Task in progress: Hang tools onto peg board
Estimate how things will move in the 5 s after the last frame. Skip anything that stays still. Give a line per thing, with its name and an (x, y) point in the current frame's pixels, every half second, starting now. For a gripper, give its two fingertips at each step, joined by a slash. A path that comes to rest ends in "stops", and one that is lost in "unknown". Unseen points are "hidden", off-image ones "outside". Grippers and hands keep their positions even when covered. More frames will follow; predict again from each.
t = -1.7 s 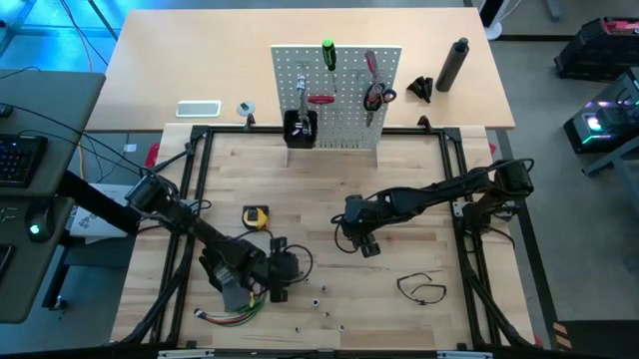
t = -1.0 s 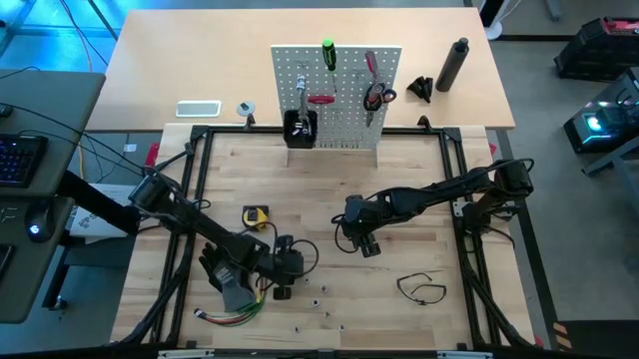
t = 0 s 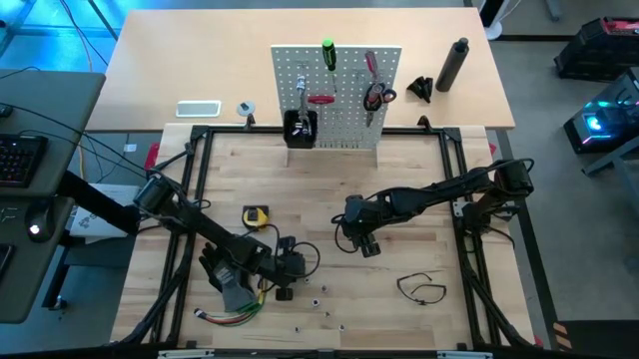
robot's left gripper: (304, 269)/(304, 272) (301, 226)/(302, 229) (288, 139)/(290, 142) (295, 120)/(296, 123) (299, 124)/(301, 129) (293, 121)/(297, 132) (288, 142)/(291, 154) (289, 216)/(288, 228) (295, 260)/(294, 272) (301, 276)/(300, 287) (308, 271)/(307, 282)

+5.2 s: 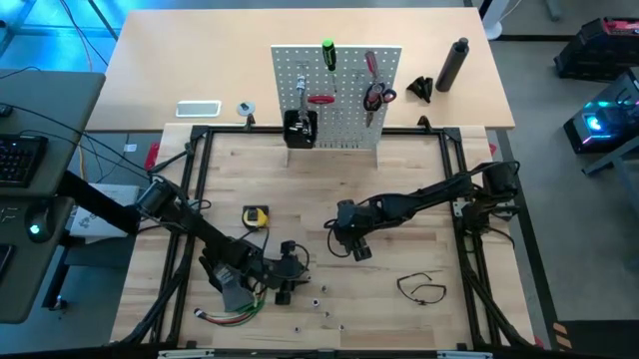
small metal socket: (307, 280) (307, 280) (307, 279) (308, 276) (309, 266) (300, 224) (290, 174) (286, 140) (298, 127) (302, 124) (303, 124)
robot's left gripper: (309, 272)/(308, 282) (311, 274)/(310, 282) (312, 273)/(311, 279) (312, 273)/(312, 276) (313, 266)/(312, 269) (304, 228)/(304, 231) (289, 171)/(290, 174) (283, 136)/(285, 139) (284, 124)/(285, 127) (292, 127)/(293, 130) (293, 128)/(295, 131)

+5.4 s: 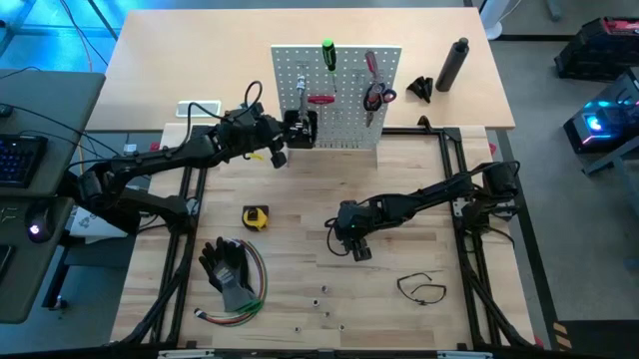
robot's left gripper: (291, 124)/(295, 132) (291, 124)/(295, 133) (290, 134)/(294, 144) (285, 190)/(285, 201) (285, 253)/(283, 264) (293, 295)/(291, 305) (292, 313)/(289, 323) (294, 316)/(292, 326) (298, 318)/(297, 329) (301, 322)/(300, 336) (299, 326)/(298, 339)
robot's right gripper: (341, 244)/(338, 232) (341, 244)/(338, 232) (341, 244)/(339, 232) (339, 243)/(336, 232) (334, 242)/(331, 231) (330, 242)/(327, 230) (330, 242)/(327, 230) (330, 246)/(327, 234) (333, 257)/(329, 245) (336, 264)/(332, 253) (335, 264)/(330, 253)

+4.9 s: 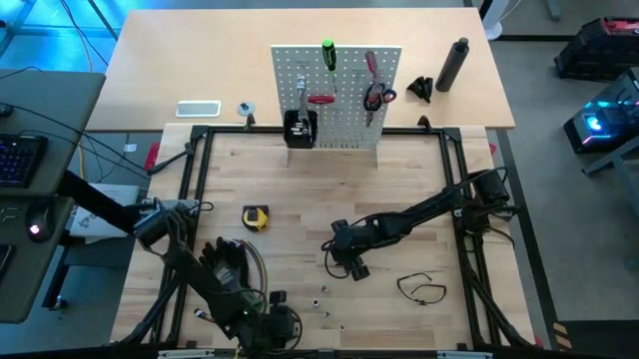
small metal socket: (297, 329) (297, 328) (299, 322) hidden hidden hidden (293, 187) (290, 155) (294, 132) (300, 126) (303, 125)
robot's left gripper: (299, 323)/(298, 336) (299, 319)/(299, 332) (300, 319)/(300, 323) (298, 303)/(298, 307) (297, 279)/(298, 283) (302, 239)/(302, 243) (295, 191)/(296, 195) (291, 148)/(293, 152) (289, 125)/(291, 129) (295, 125)/(296, 129) (298, 127)/(299, 131)
robot's right gripper: (335, 264)/(331, 253) (335, 264)/(330, 253) (335, 264)/(330, 253) (335, 264)/(331, 253) (337, 264)/(332, 253) (338, 264)/(333, 252) (340, 263)/(335, 252) (338, 255)/(334, 244) (337, 246)/(333, 235) stops

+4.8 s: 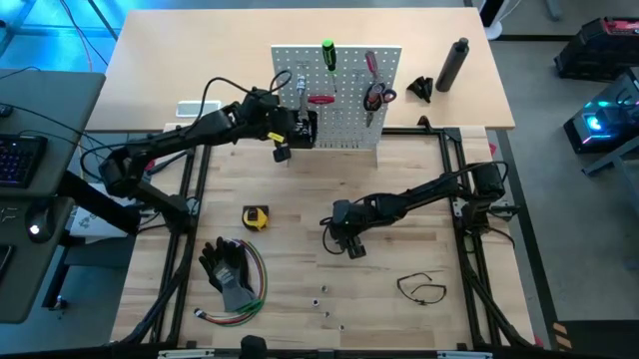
robot's left gripper: (298, 127)/(298, 131) (298, 125)/(299, 132) (295, 123)/(297, 132) (280, 127)/(282, 137) (274, 161)/(276, 171) (286, 197)/(286, 207) (297, 228)/(296, 237) (306, 251)/(304, 260) (309, 259)/(308, 269) (308, 271)/(306, 281) (308, 276)/(306, 286)
robot's right gripper: (335, 242)/(332, 231) (336, 243)/(333, 232) (337, 243)/(334, 232) (337, 245)/(334, 234) (335, 253)/(331, 242) (336, 259)/(332, 248) (338, 271)/(333, 260) (337, 277)/(332, 266) (334, 285)/(328, 273) (330, 289)/(324, 278) (328, 294)/(322, 282)

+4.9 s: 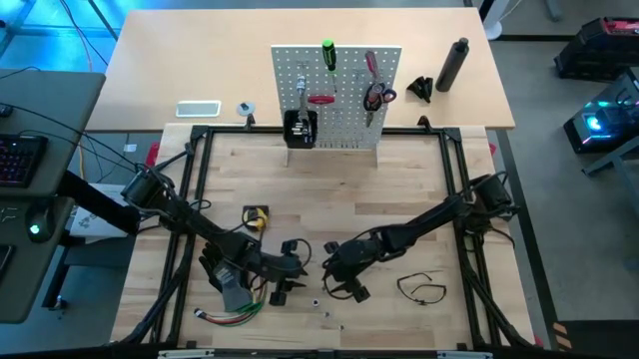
small metal socket: (323, 288) (323, 288) (323, 288) (323, 288) (323, 288) (323, 288) (323, 288) (323, 287) (322, 284) (320, 278) (319, 272)
robot's right gripper: (329, 292)/(322, 280) (328, 292)/(321, 281) (326, 291)/(320, 279) (324, 291)/(318, 280) (325, 294)/(319, 283) (325, 296)/(320, 285) (323, 293)/(318, 282) (322, 290)/(319, 284) (321, 287)/(319, 282) (319, 283)/(317, 278) (317, 276)/(316, 271)

